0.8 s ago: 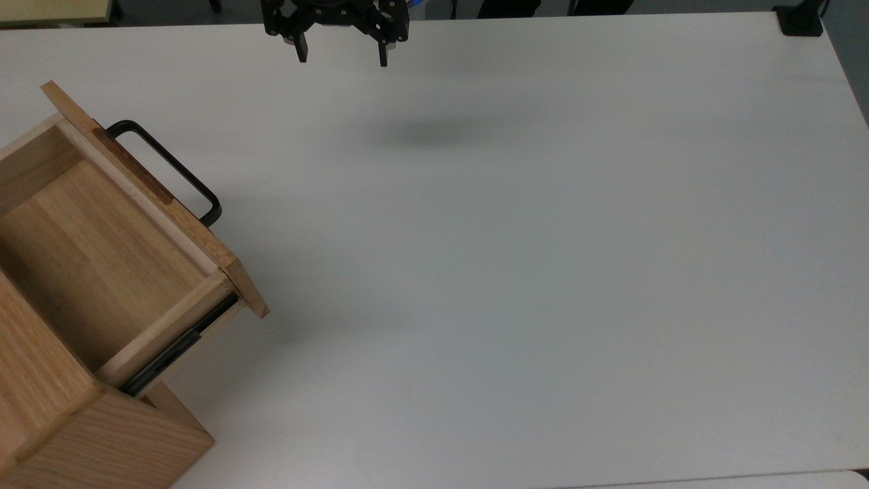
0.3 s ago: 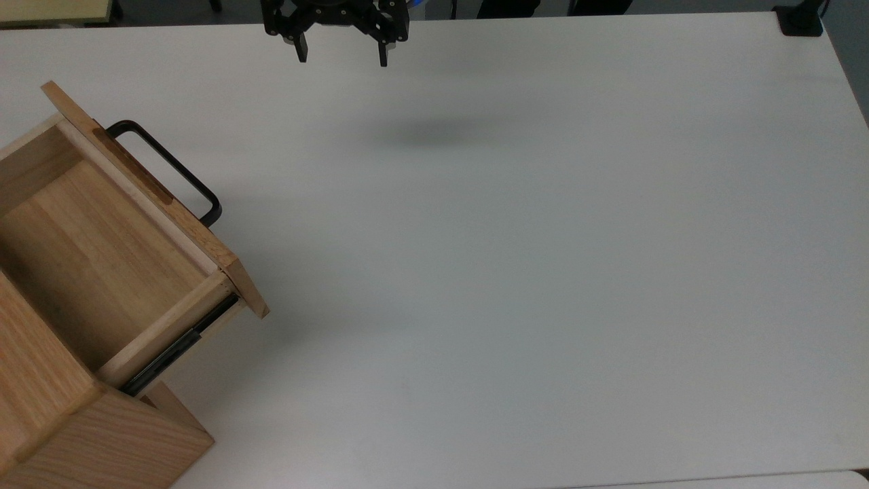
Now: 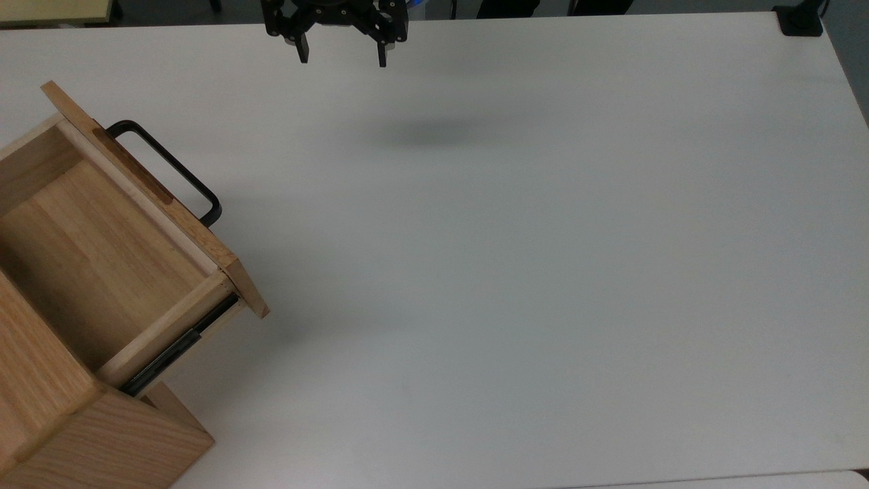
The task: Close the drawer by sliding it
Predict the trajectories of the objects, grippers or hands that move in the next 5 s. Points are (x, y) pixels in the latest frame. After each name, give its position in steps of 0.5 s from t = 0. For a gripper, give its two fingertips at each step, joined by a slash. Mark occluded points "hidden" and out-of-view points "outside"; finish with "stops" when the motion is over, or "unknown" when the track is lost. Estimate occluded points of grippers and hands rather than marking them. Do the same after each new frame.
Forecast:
wooden drawer with black handle: (117, 236) (117, 236) (117, 236) (117, 236) (111, 241) (86, 262) (44, 299) (30, 312) stops
gripper: (311, 57)/(382, 61) (343, 67)/(356, 67) (346, 71)/(348, 72) (309, 140)/(311, 141) (240, 198)/(242, 199) (182, 229)/(184, 231) (107, 284)/(108, 285) (89, 287)/(89, 287) (168, 256)/(168, 256) (323, 144)/(323, 144) (344, 47)/(348, 48)

